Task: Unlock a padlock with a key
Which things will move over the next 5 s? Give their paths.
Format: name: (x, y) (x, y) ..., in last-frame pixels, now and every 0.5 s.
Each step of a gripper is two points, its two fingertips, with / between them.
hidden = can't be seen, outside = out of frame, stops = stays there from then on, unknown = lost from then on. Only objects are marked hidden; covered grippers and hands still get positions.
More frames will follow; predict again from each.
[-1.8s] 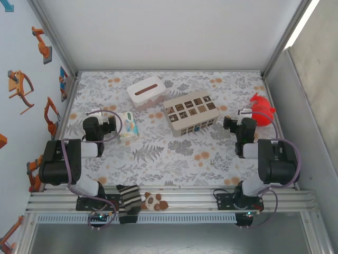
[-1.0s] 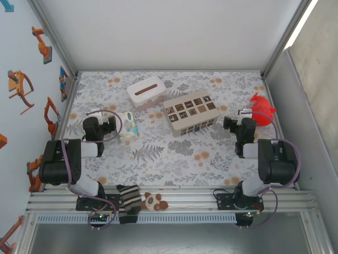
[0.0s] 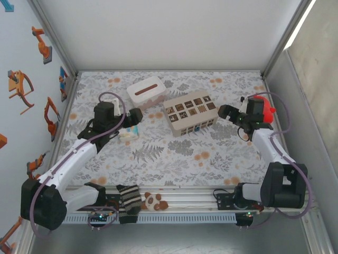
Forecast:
beige patterned box: (191, 113) (189, 113) (184, 113) (174, 115) stops
blue padlock: (197, 129) (195, 129) (188, 129) (176, 131) stops
robot's left gripper: (124, 114)/(139, 110) (150, 124)/(163, 118) (150, 116)/(164, 109) (128, 107)/(144, 101) (121, 103)/(139, 99) (120, 105)/(137, 101) (119, 106)/(136, 102) stops
robot's right gripper: (222, 108)/(237, 115) (213, 107)/(226, 114) (196, 109)/(209, 113) (186, 117)/(201, 119) (211, 145)/(221, 147) (210, 160)/(217, 160) (209, 161)/(215, 161) (210, 161)/(213, 161) (210, 160)/(214, 160) (212, 163)/(215, 163) (212, 162)/(213, 162)

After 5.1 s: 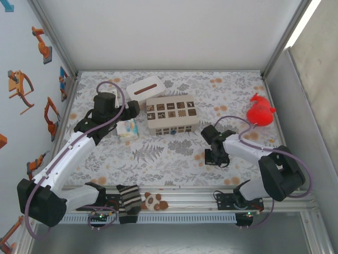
small metal key: hidden hidden hidden hidden hidden (177, 105) hidden (152, 102) (155, 106) stops
robot's left gripper: (117, 107)/(135, 103) (119, 107)/(137, 103) (144, 106)/(152, 99) (165, 102)/(170, 97) (175, 102)/(180, 99) (178, 101)/(179, 101) (164, 97)/(164, 97) (152, 98)/(152, 98) (154, 101)/(154, 101) stops
robot's right gripper: (212, 162)/(212, 162) (210, 151)/(210, 151) (199, 120)/(199, 120) (184, 107)/(184, 107) (181, 106)/(181, 106) (180, 105)/(180, 105) (187, 103)/(193, 103) (172, 104)/(177, 103) (156, 106)/(159, 104) (154, 107)/(156, 105) (154, 106)/(155, 105)

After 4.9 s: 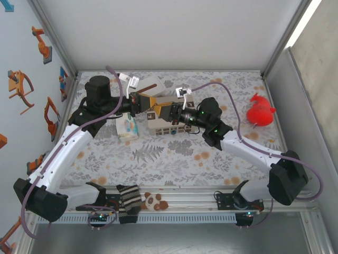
blue padlock: (174, 132) (174, 132) (174, 132) (174, 132) (174, 132) (174, 132) (174, 132) (174, 132) (174, 132) (174, 133) (167, 137)
robot's left gripper: (155, 100)/(155, 100) (155, 100)/(156, 100) (155, 104)/(155, 104) (156, 104)/(156, 104) (155, 103)/(156, 104) (140, 94)/(149, 99) (157, 110)/(167, 115) (185, 110)/(196, 114) (193, 113)/(204, 117) (195, 119)/(205, 124) (185, 133)/(195, 138)
robot's right gripper: (154, 106)/(155, 105) (154, 106)/(155, 105) (155, 107)/(155, 107) (154, 108)/(155, 108) (155, 108)/(155, 108) (166, 108)/(166, 108) (201, 114)/(201, 114) (230, 127)/(230, 127) (232, 131)/(232, 131) stops

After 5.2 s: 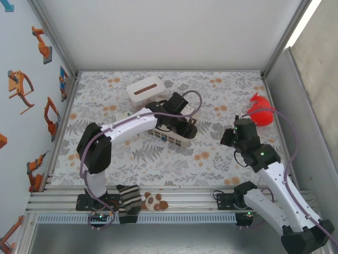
beige patterned box: (172, 122) (172, 122) (171, 122) (171, 120) (174, 115) stops
blue padlock: (164, 139) (164, 139) (164, 138) (162, 136) (167, 131) stops
robot's left gripper: (184, 129)/(195, 134) (152, 126)/(164, 128) (149, 126)/(158, 123) (151, 127)/(161, 123) (153, 120)/(162, 116) (151, 131)/(158, 129) (157, 131)/(163, 130) (160, 130)/(165, 130) (161, 133)/(167, 135) (162, 133)/(168, 135) (165, 129)/(170, 131)
robot's right gripper: (227, 131)/(227, 131) (200, 129)/(200, 129) (181, 128)/(181, 128) (181, 124)/(181, 124) (184, 120)/(184, 120) (184, 121)/(184, 121) (184, 114)/(184, 114) (181, 117)/(181, 117) (181, 119)/(181, 119) stops

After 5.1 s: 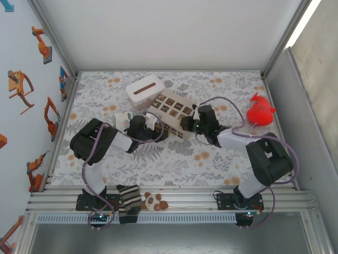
small metal key: hidden hidden hidden hidden hidden hidden (182, 139) (181, 135) (180, 133) (179, 131) (179, 130)
robot's left gripper: (165, 128)/(171, 131) (168, 129)/(172, 131) (169, 130)/(173, 132) (169, 130)/(172, 131) (170, 131)/(172, 132) (171, 126)/(174, 126) (172, 127)/(175, 126) stops
robot's right gripper: (180, 120)/(180, 120) (180, 120)/(180, 120) (180, 120)/(180, 120) (180, 120)/(180, 120) (183, 119)/(183, 119) (183, 144)/(183, 144) (181, 142)/(181, 142) (180, 137)/(180, 137) (180, 135)/(181, 135) (179, 133)/(179, 133) (178, 132)/(178, 132)

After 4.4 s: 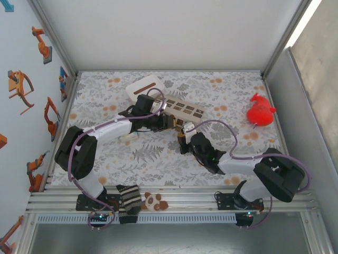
beige patterned box: (178, 113) (178, 113) (178, 113) (178, 113) (178, 113) (177, 112) (176, 111) (176, 110) (174, 110) (171, 111) (167, 114)
small metal key: (179, 132) (179, 130) (179, 129) (178, 128) (178, 126) (178, 125) (178, 125) (177, 124) (176, 121) (174, 122) (170, 129)
robot's left gripper: (174, 126)/(176, 125) (174, 126)/(176, 125) (174, 126)/(176, 125) (174, 126)/(177, 125) (174, 125)/(177, 124) (174, 124)/(176, 123) (174, 123)/(176, 122) (174, 122)/(176, 121) (175, 121)/(177, 120) (170, 121)/(174, 119) (148, 121)/(153, 118)
robot's right gripper: (179, 134)/(179, 133) (178, 132)/(178, 132) (179, 131)/(179, 131) (179, 131)/(179, 131) (179, 129)/(179, 129) (178, 128)/(178, 128) (178, 127)/(178, 127) (177, 125)/(177, 125) (176, 118)/(176, 118) (175, 118)/(175, 118) (173, 125)/(173, 125)

